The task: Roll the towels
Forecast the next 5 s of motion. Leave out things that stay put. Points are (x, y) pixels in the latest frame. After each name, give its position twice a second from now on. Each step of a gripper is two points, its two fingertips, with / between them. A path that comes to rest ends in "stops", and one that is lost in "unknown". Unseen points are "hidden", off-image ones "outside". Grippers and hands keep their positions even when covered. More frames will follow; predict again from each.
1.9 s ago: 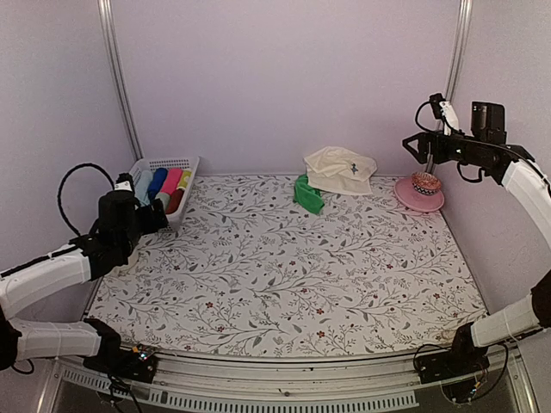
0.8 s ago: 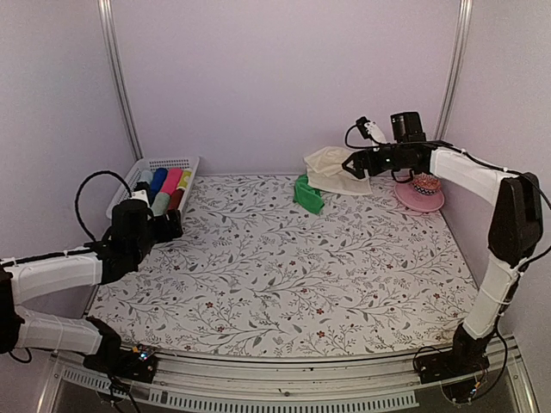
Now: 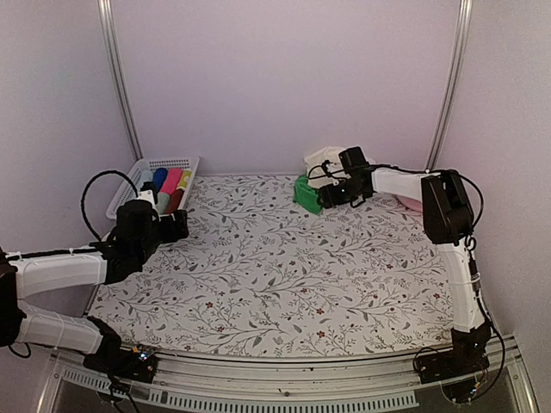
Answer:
green towel: (309, 194) (309, 194) (323, 183) (327, 175) (337, 174) (359, 191) (377, 205) (377, 208) (377, 209) (370, 213) (320, 233)
cream towel: (340, 170) (340, 170) (343, 170) (336, 187) (332, 195) stops
robot's left gripper: (156, 218)/(187, 214) (157, 218)/(188, 214) (165, 224)/(195, 222) (184, 223)/(215, 227) (232, 222)/(259, 240) (292, 217)/(309, 242) (296, 235)/(302, 262) (301, 227)/(303, 246) (303, 237)/(303, 241) (286, 234)/(286, 234) (218, 216)/(219, 216)
robot's right gripper: (318, 202)/(334, 198) (318, 202)/(321, 201) (318, 159)/(318, 159) (336, 84)/(336, 84) (348, 93)/(348, 93) (386, 120)/(386, 120) (407, 131)/(408, 131) (407, 137)/(407, 137) (408, 137)/(408, 137) (401, 143)/(401, 143) (360, 185)/(360, 185)

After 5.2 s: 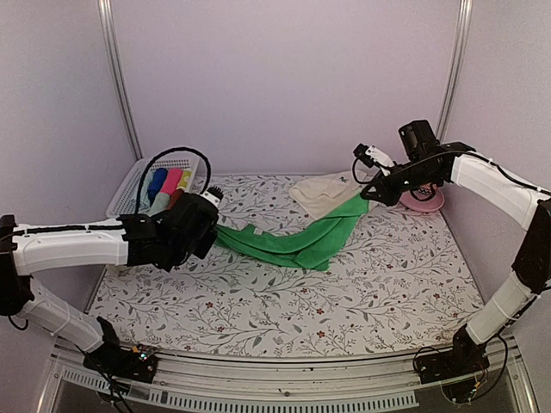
green towel: (302, 240) (289, 255) (288, 256) (290, 254) (292, 251) (295, 248) (295, 238) (304, 233) (311, 240) (304, 243) (298, 240)
robot's left gripper: (202, 226)/(202, 226) (216, 253)/(216, 253) (218, 251)/(218, 251) (218, 253)/(218, 253) (218, 253)/(218, 253) (217, 250)/(217, 250) (198, 205)/(198, 205) (193, 198)/(194, 198) (196, 205)/(196, 205) (216, 219)/(216, 219) (217, 205)/(217, 205)
robot's right gripper: (362, 196)/(363, 194) (349, 239)/(351, 237) (361, 254)/(364, 245) (357, 265)/(359, 252) (360, 265)/(361, 254) (365, 245)/(365, 245) (386, 190)/(387, 189) (412, 159)/(413, 159) (395, 173)/(396, 173) (372, 209)/(373, 209) (379, 186)/(379, 186)

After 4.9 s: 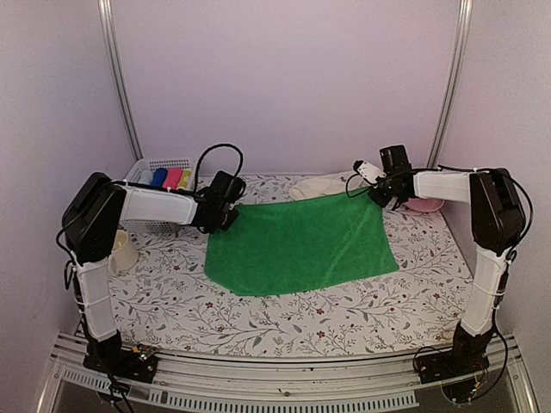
green towel: (299, 246) (301, 236) (312, 246) (301, 253) (297, 250) (299, 251) (300, 258) (300, 262) stops
robot's left gripper: (218, 208)/(218, 208) (210, 183)/(210, 183) (201, 219)/(201, 219) (191, 211)/(191, 211) (216, 212)/(216, 212) (214, 216)/(214, 216) (215, 231)/(215, 231) (214, 252)/(214, 252) (210, 263)/(210, 263) (212, 275)/(212, 275) (213, 279)/(213, 279)
robot's right gripper: (376, 189)/(377, 189) (396, 169)/(397, 168) (427, 169)/(427, 169) (390, 193)/(391, 192) (377, 194)/(378, 194) (382, 206)/(382, 205) (387, 221)/(387, 220) (389, 238)/(389, 237) (393, 247)/(393, 247) (395, 257)/(395, 256) (396, 262)/(396, 261)

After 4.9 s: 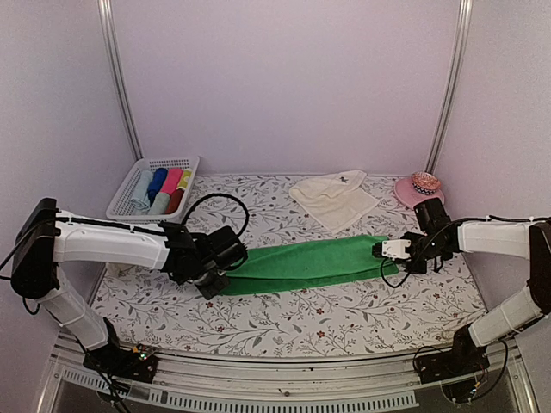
robot's left gripper: (213, 279)/(213, 279) (213, 281)/(214, 281) (216, 290)/(216, 291) (208, 279)/(222, 300) (189, 229)/(215, 245) (197, 238)/(218, 249) (199, 250)/(219, 262) (198, 246)/(218, 258) (192, 242)/(216, 256) (190, 234)/(218, 250) (197, 241)/(224, 258)
robot's right gripper: (396, 261)/(396, 260) (396, 263)/(396, 262) (396, 265)/(396, 263) (397, 273)/(397, 253) (385, 221)/(393, 204) (380, 231)/(391, 222) (382, 239)/(387, 235) (387, 234)/(388, 234) (391, 231)/(396, 227) (379, 234)/(384, 222) (370, 262)/(370, 248)

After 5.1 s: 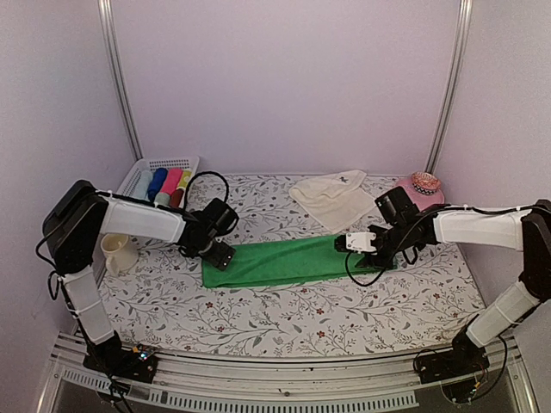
robot's right gripper: (356, 266)/(356, 251) (331, 272)/(330, 261) (330, 272)/(330, 265) (329, 274)/(329, 266) (329, 275)/(329, 272) (329, 275)/(329, 274) (330, 274)/(330, 274) (331, 275)/(331, 275) (331, 275)/(331, 266) (331, 274)/(331, 271) (332, 272)/(332, 272)

